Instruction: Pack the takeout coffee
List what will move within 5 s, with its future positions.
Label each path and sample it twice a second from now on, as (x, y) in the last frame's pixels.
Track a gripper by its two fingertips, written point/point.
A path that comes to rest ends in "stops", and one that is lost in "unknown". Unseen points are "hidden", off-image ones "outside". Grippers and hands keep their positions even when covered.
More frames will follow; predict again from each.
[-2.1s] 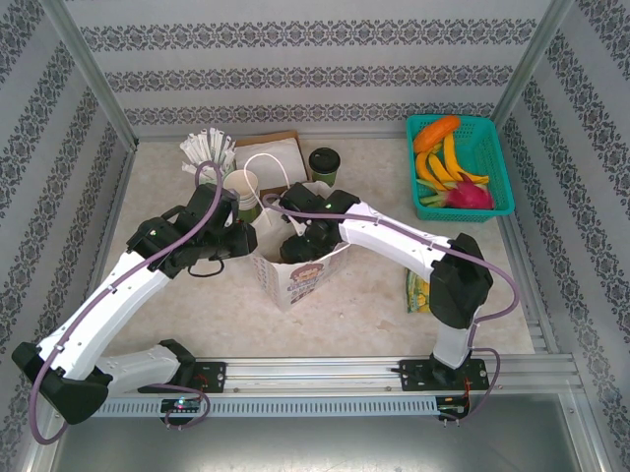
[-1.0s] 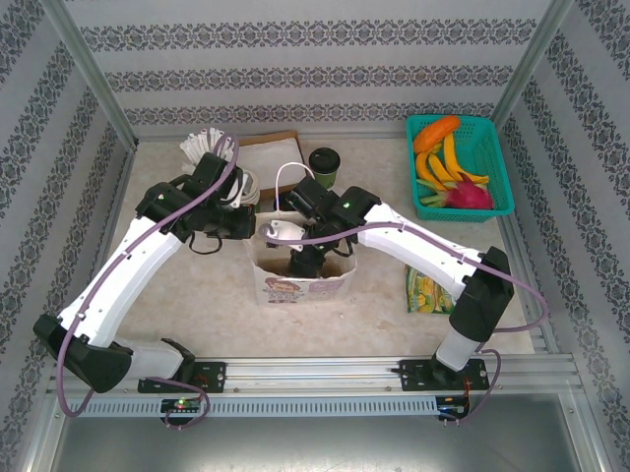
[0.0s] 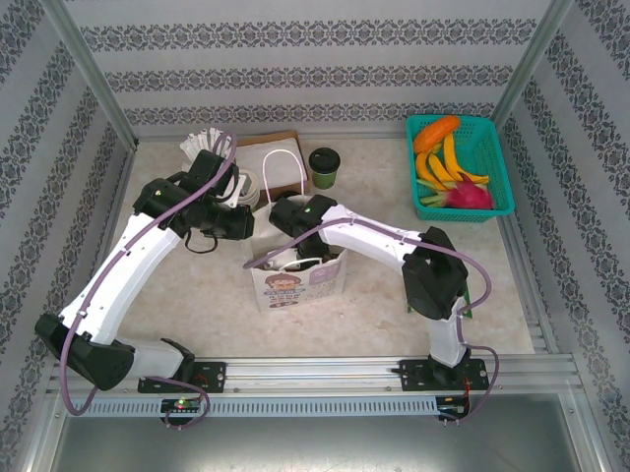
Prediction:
white printed paper bag: (297, 256) (295, 256) (293, 256) (290, 254) (286, 250) (286, 250) (286, 250) (286, 249) (288, 247) stops
robot's left gripper: (244, 228)/(250, 229) (238, 229)/(254, 230) (233, 253)/(250, 253) (245, 248)/(246, 248) (241, 246)/(242, 246) (240, 243)/(240, 243) (241, 240)/(242, 240) (239, 239)/(240, 239) (243, 239)/(244, 239) (245, 238)/(246, 238) (248, 224)/(248, 224)
robot's right gripper: (306, 282)/(306, 282) (307, 284)/(307, 281) (304, 282)/(304, 280) (304, 288)/(304, 286) (303, 285)/(303, 283) (296, 284)/(294, 266) (287, 270)/(291, 235) (288, 246)/(304, 211) (305, 214)/(326, 183) (306, 216)/(312, 196) (306, 209)/(307, 209)

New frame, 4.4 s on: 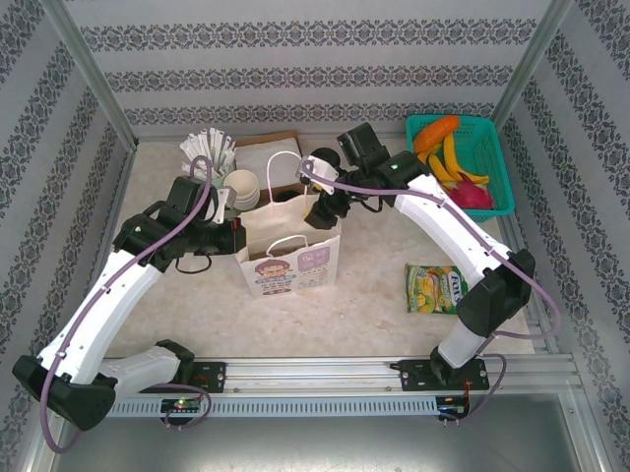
white printed paper bag: (289, 247) (291, 247) (292, 247) (291, 240) (281, 228) (272, 226) stops
brown cardboard cup carrier: (286, 261) hidden hidden hidden (283, 244) (276, 242) stops
robot's left gripper: (244, 238)/(245, 238) (246, 229)/(247, 229) (240, 215)/(262, 214) (183, 202)/(223, 194) (177, 207)/(217, 195) (177, 207)/(217, 194) (177, 208)/(216, 195) (173, 207)/(212, 193) (175, 207)/(215, 194) (180, 211)/(218, 199) (178, 211)/(217, 199)
robot's right gripper: (306, 218)/(315, 192) (307, 206)/(307, 205) (320, 216)/(320, 215) (323, 212)/(324, 212) (311, 211)/(312, 210) (297, 211)/(300, 210) (290, 211)/(318, 200) (332, 176)/(372, 169) (354, 160)/(386, 168) (323, 159)/(350, 167) (315, 156)/(342, 161)

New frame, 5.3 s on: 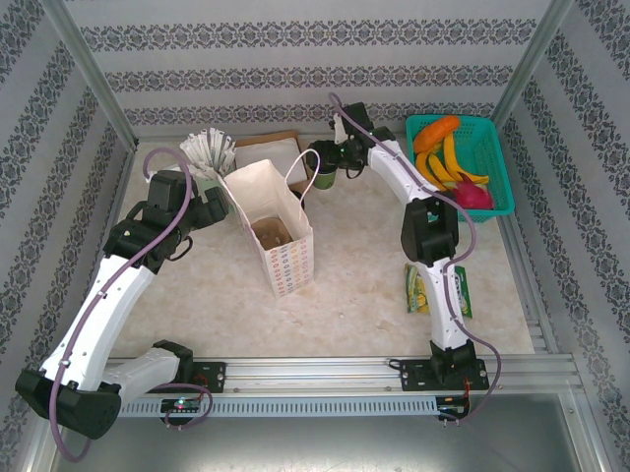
green coffee cup with black lid: (324, 167) (325, 166) (332, 177) (344, 207) (353, 234) (356, 245) (358, 255) (359, 262) stops
robot's right gripper: (312, 160)/(340, 163) (315, 163)/(340, 165) (320, 166)/(341, 169) (337, 199)/(361, 201) (346, 236)/(371, 237) (349, 257)/(374, 257) (347, 258)/(379, 257) (345, 251)/(380, 255) (342, 257)/(378, 258) stops

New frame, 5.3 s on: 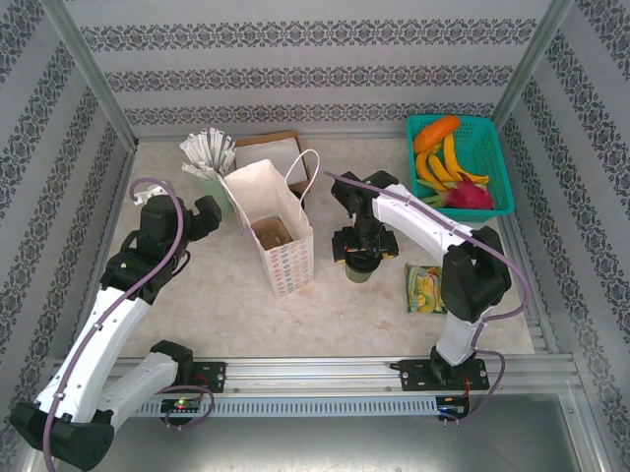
white printed paper bag: (271, 227) (271, 227) (271, 227) (271, 227) (271, 227) (271, 227) (271, 227) (277, 232) (282, 238) stops
brown cardboard cup carrier: (275, 242) (275, 242) (275, 242) (275, 242) (275, 242) (275, 242) (275, 242) (279, 247) (283, 251) stops
green coffee cup with black lid: (361, 263) (363, 263) (365, 263) (370, 263) (381, 263) (388, 262) (375, 245) (349, 224) (324, 218) (302, 222) (292, 226)
robot's left gripper: (172, 220)/(208, 204) (173, 220)/(209, 204) (173, 220)/(209, 204) (169, 211)/(204, 192) (195, 165)/(230, 164) (227, 151)/(251, 162) (248, 166)/(254, 170) (254, 173)/(255, 173) (262, 183)/(263, 183) (262, 184)/(263, 185) (239, 175)/(260, 179)
robot's right gripper: (346, 261)/(382, 258) (345, 261)/(382, 259) (347, 261)/(381, 260) (356, 262)/(388, 259) (368, 260)/(401, 256) (374, 262)/(408, 257) (366, 247)/(401, 238) (338, 228)/(373, 215) (306, 226)/(339, 209) (282, 230)/(314, 211) (277, 234)/(308, 215)

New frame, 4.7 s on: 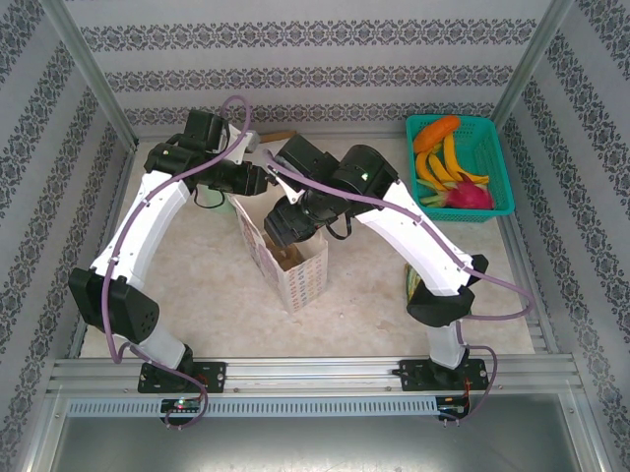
white printed paper bag: (285, 242) (285, 242) (285, 242) (282, 242) (282, 242) (282, 242) (282, 242) (285, 244) (290, 246) (294, 248) (299, 250)
green coffee cup with black lid: (293, 224) (290, 227) (287, 229) (285, 231) (285, 234) (286, 236) (286, 239) (292, 247) (297, 247) (302, 249) (306, 252)
robot's left gripper: (257, 183)/(267, 185) (222, 173)/(249, 175) (208, 194)/(236, 189) (227, 205)/(238, 202) (226, 211)/(228, 210) (225, 212)/(226, 212) (220, 217)/(236, 216) (187, 197)/(228, 201) (216, 175)/(252, 186) (217, 155)/(248, 163) (263, 175)/(280, 187)
robot's right gripper: (280, 232)/(311, 212) (275, 235)/(306, 217) (272, 235)/(304, 218) (269, 238)/(301, 222) (270, 236)/(302, 221) (272, 241)/(303, 226) (273, 247)/(304, 231) (280, 257)/(310, 241) (285, 260)/(314, 241) (295, 265)/(322, 244) (298, 266)/(325, 245)

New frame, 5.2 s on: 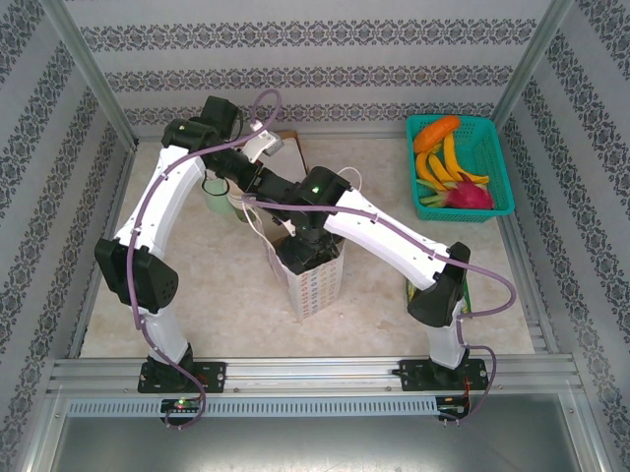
white printed paper bag: (300, 251) (300, 252) (293, 252) (289, 251) stops
brown cardboard cup carrier: (296, 260) (296, 261) (290, 261) (288, 262) (287, 262) (280, 256) (279, 257) (279, 257) (279, 258) stops
green coffee cup with black lid: (308, 253) (308, 253) (306, 258) (303, 259) (302, 259) (299, 262) stops
robot's left gripper: (270, 183)/(280, 191) (272, 190)/(274, 191) (260, 197)/(260, 198) (252, 199)/(253, 200) (249, 201)/(250, 201) (246, 198)/(246, 198) (244, 200)/(245, 200) stops
robot's right gripper: (299, 267)/(326, 245) (300, 267)/(327, 246) (293, 264)/(321, 245) (292, 269)/(319, 249) (292, 271)/(319, 251) (290, 275)/(316, 255) (288, 275)/(314, 254) (289, 275)/(314, 254) (290, 275)/(315, 254) (296, 279)/(320, 258) (296, 278)/(321, 257)

